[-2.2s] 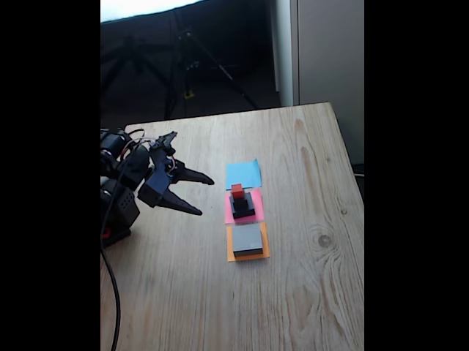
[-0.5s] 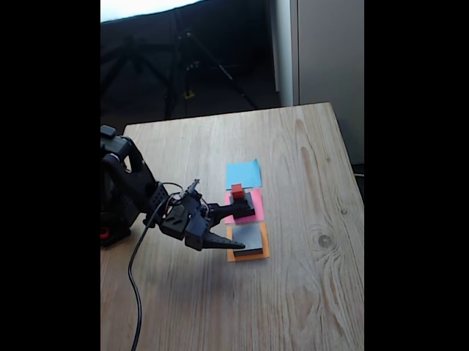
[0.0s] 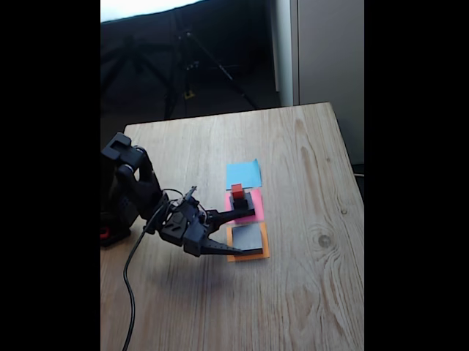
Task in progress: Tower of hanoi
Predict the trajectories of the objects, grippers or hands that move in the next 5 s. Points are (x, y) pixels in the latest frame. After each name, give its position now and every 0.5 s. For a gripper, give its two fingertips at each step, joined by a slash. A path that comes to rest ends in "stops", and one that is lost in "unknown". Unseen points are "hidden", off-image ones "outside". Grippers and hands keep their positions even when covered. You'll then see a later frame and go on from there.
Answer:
black robot gripper: (243, 252)/(251, 212) (244, 257)/(250, 218) (242, 258)/(249, 218) (241, 258)/(248, 219) (235, 258)/(243, 218) (230, 258)/(238, 216) (234, 259)/(240, 216) (238, 259)/(243, 219) (241, 257)/(245, 222) (244, 255)/(248, 226) (243, 252)/(247, 223)

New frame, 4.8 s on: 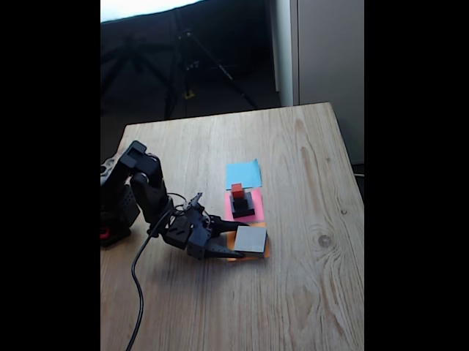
large gray square block: (251, 241) (248, 235) (253, 229) (250, 198) (223, 163) (191, 128) (199, 133) (222, 157) (231, 166) (236, 170) (239, 170)
black robot gripper: (244, 255)/(248, 226) (241, 247)/(245, 219) (245, 243)/(250, 213) (242, 211)/(247, 181) (219, 174)/(221, 150) (191, 137)/(190, 121) (202, 142)/(199, 129) (225, 166)/(219, 151) (233, 176)/(225, 159) (238, 179)/(229, 163) (241, 179)/(231, 163)

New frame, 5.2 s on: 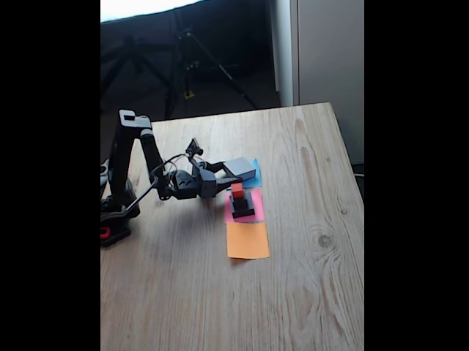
black robot gripper: (242, 179)/(232, 163) (245, 180)/(234, 164) (245, 181)/(234, 164) (245, 181)/(230, 162) (246, 166)/(232, 150) (244, 149)/(241, 142) (234, 140)/(233, 136) (214, 146)/(214, 140) (206, 156)/(206, 145) (228, 180)/(227, 160) (237, 195)/(236, 173)

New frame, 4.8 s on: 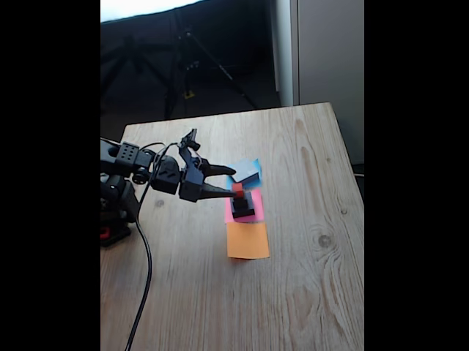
small red cube: (237, 191) (237, 191) (237, 191) (237, 191) (237, 191) (237, 191) (237, 192) (241, 185) (229, 153) (187, 114) (176, 106)
black robot gripper: (237, 195)/(236, 172) (237, 195)/(236, 174) (238, 196)/(236, 176) (239, 196)/(236, 176) (240, 196)/(237, 178) (239, 196)/(238, 182) (238, 195)/(238, 185) (242, 188)/(241, 178) (230, 155)/(229, 147) (187, 116)/(187, 108) (177, 108)/(175, 99)

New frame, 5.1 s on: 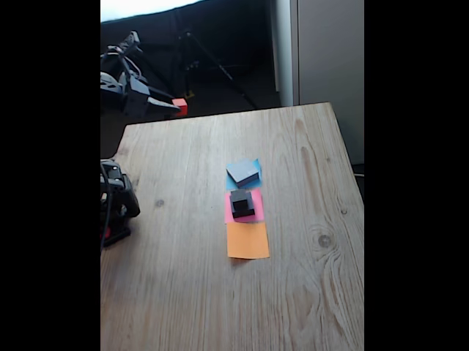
small red cube: (180, 108) (221, 148) (233, 155) (234, 162) (238, 164) stops
black robot gripper: (180, 110)/(179, 101) (223, 150)/(221, 143) (235, 159)/(232, 151) (236, 165)/(232, 157) (240, 168)/(236, 160) (240, 169)/(237, 161) (240, 170)/(236, 160) (243, 167)/(236, 155) (225, 155)/(219, 146) (201, 140)/(199, 135) (181, 142)/(181, 138)

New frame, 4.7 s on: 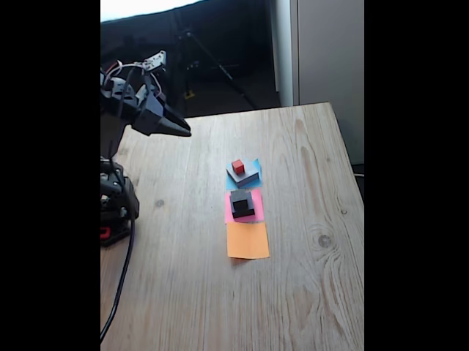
black robot gripper: (191, 135)/(191, 130) (174, 148)/(175, 143) (212, 183)/(214, 167) (229, 196)/(229, 177) (232, 197)/(230, 176) (235, 198)/(232, 177) (240, 202)/(236, 179) (242, 204)/(239, 182) (243, 205)/(240, 185) (243, 205)/(241, 189) (243, 205)/(241, 189)

